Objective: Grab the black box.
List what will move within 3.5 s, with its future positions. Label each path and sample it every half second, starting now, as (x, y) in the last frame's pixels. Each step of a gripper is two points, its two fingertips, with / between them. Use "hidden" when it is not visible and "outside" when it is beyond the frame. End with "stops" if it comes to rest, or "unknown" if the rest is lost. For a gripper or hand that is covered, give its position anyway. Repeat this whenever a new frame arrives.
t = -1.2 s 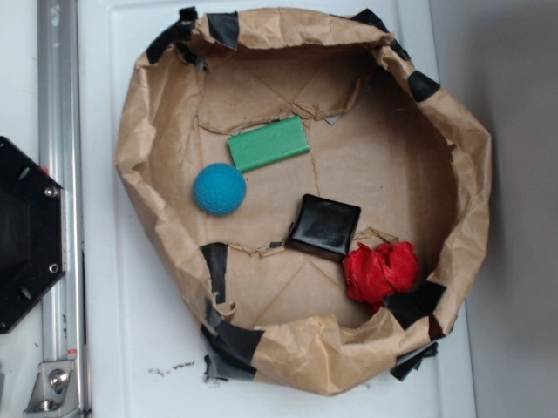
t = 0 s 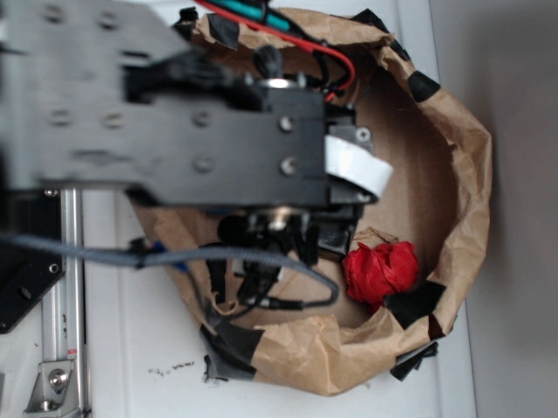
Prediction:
black box: (324, 227) (334, 226) (350, 254) (348, 254) (350, 257) hidden hidden hidden
red crumpled paper: (380, 274) (376, 281) (377, 312) (374, 309) (376, 309) (361, 306) (347, 303) (332, 300)
black robot gripper: (283, 144)/(275, 222) (312, 168)/(299, 237) (344, 209)/(331, 272) (347, 180)/(337, 257) (371, 196)/(355, 264) (330, 182)/(315, 247) (289, 169)/(276, 230) (248, 155)/(236, 212)

